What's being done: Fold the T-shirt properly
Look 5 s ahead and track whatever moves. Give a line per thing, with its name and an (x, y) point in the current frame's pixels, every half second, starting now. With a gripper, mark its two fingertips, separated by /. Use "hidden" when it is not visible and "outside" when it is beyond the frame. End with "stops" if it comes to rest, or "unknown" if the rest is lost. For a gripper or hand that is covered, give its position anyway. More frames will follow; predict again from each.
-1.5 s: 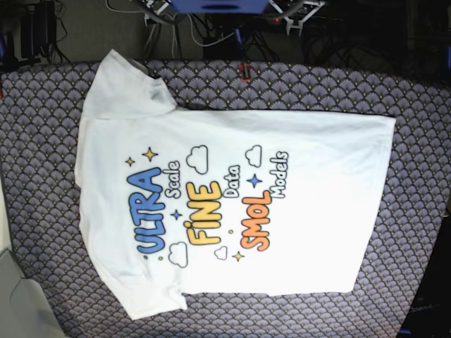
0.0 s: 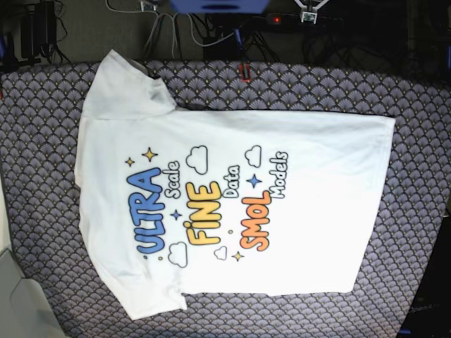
robot's left gripper: outside (323, 3)/(323, 3) (356, 33)/(356, 33) (393, 71)/(374, 70) (393, 79)/(374, 79) (382, 78)/(364, 79) (382, 80)/(364, 81) (383, 93)/(365, 94) (408, 111)/(391, 116) (406, 118)/(391, 124) (402, 119)/(388, 126)
robot's right gripper: outside outside (115, 14)/(114, 15) (135, 69)/(119, 74) (100, 89)/(85, 93) (102, 81)/(87, 84) (118, 82)/(108, 85) (115, 90)/(113, 91) (113, 88)/(111, 88) stops

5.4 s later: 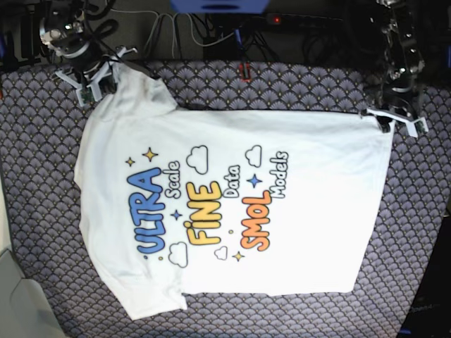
white printed T-shirt: (223, 197) (223, 198) (223, 199) (223, 207) (223, 222) (222, 222) (221, 223) (221, 223) (221, 223) (221, 223) (221, 227)
robot's left gripper: (394, 124)/(380, 130) (387, 127)/(387, 128) (393, 137)/(392, 137) (396, 152)/(395, 152) (397, 175)/(396, 175) (395, 197)/(394, 198) (382, 199)/(381, 200) (381, 195)/(381, 195) (380, 192)/(380, 192) (380, 192)/(379, 193) (382, 206)/(381, 206)
robot's right gripper: (114, 87)/(112, 88) (113, 86)/(112, 86) (97, 103)/(96, 103) (91, 133)/(89, 133) (77, 179)/(76, 179) (81, 198)/(80, 198) (82, 176)/(81, 176) (94, 172)/(77, 178) (108, 164)/(92, 171) (101, 171)/(99, 172) (98, 197)/(96, 198)

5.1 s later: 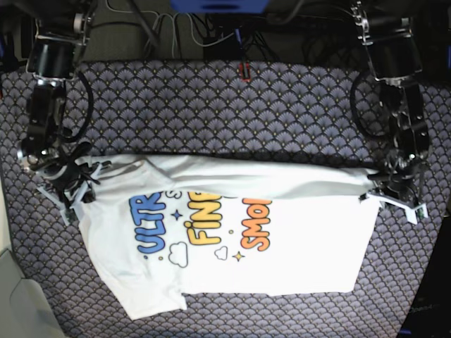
white printed T-shirt: (221, 228) (223, 233) (223, 234) (223, 234) (223, 234) (223, 234) (223, 234) (224, 233) (224, 227) (219, 206) (214, 186)
robot's left gripper: (382, 207)/(381, 208) (384, 222)/(383, 222) (383, 224)/(382, 225) (391, 213)/(372, 223) (392, 196)/(371, 207) (390, 183)/(369, 194) (377, 190)/(375, 191) (377, 189)/(376, 190) (381, 182)/(380, 183) (380, 162)/(379, 163) (377, 142)/(376, 142)
robot's right gripper: (95, 198)/(93, 198) (98, 217)/(96, 217) (98, 227)/(97, 228) (109, 211)/(93, 217) (110, 194)/(92, 203) (103, 181)/(85, 190) (98, 186)/(79, 195) (95, 179)/(78, 186) (81, 168)/(79, 168) (82, 140)/(80, 141) (62, 113)/(60, 114)

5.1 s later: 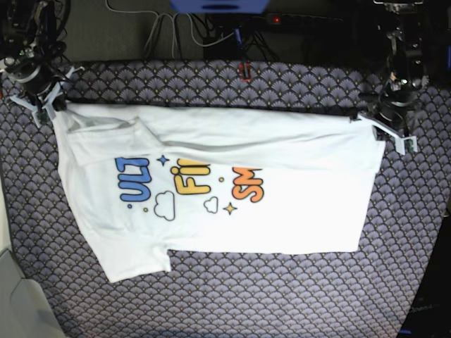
white printed T-shirt: (214, 183) (219, 166) (220, 162) stops
robot's left gripper: (377, 138)/(376, 139) (387, 118)/(386, 118) (388, 113)/(386, 113) (396, 107)/(376, 111) (403, 123)/(382, 126) (420, 174)/(400, 181) (412, 198)/(392, 205) (408, 202)/(387, 208) (403, 204)/(383, 210) (382, 213)/(363, 218) (382, 215)/(364, 220)
robot's right gripper: (64, 108)/(62, 108) (68, 90)/(67, 91) (68, 85)/(67, 86) (73, 82)/(59, 88) (58, 93)/(43, 101) (66, 194)/(51, 201) (87, 223)/(74, 226) (100, 211)/(87, 214) (92, 212)/(90, 212) (95, 208)/(93, 208) (97, 208)/(95, 208)

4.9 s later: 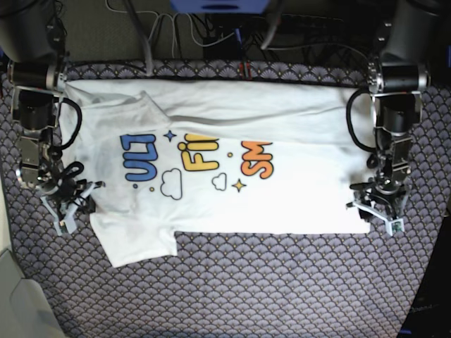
white printed T-shirt: (220, 161) (220, 161) (220, 161) (220, 161) (220, 160) (221, 150) (222, 138) (222, 127) (222, 121) (221, 118) (221, 117)
robot's left gripper: (384, 214)/(366, 219) (379, 216)/(360, 221) (368, 218)/(354, 222) (360, 220)/(359, 220) (361, 225)/(360, 225) (382, 212)/(381, 213) (385, 191)/(384, 192) (394, 156)/(392, 156) (395, 150)/(394, 150) (402, 141)/(401, 142) (408, 143)/(397, 146)
robot's right gripper: (95, 208)/(93, 208) (98, 208)/(96, 209) (103, 208)/(102, 208) (103, 208)/(101, 209) (100, 196)/(99, 197) (86, 189)/(84, 190) (69, 167)/(68, 168) (71, 139)/(69, 140) (53, 134)/(51, 135) (67, 112)/(65, 113) (76, 99)/(70, 102)

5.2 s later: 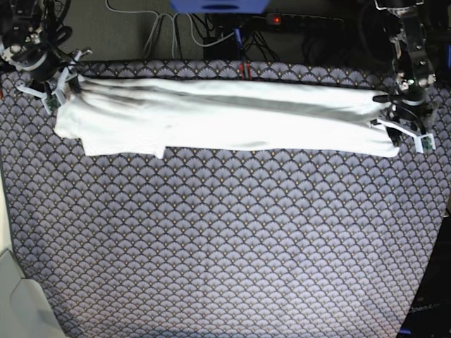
robot's left gripper: (411, 142)/(394, 146) (411, 138)/(393, 142) (411, 134)/(393, 138) (411, 135)/(393, 139) (413, 134)/(395, 138) (413, 133)/(395, 137) (410, 125)/(392, 129) (410, 120)/(392, 124) stops
robot's right gripper: (79, 91)/(67, 97) (60, 101)/(47, 107) (58, 103)/(45, 110) (62, 95)/(49, 101) (70, 92)/(50, 101) (61, 123)/(40, 133) (82, 164)/(63, 173) (95, 157)/(77, 164) (94, 151)/(83, 156) (79, 162)/(78, 163) (71, 128)/(70, 129)

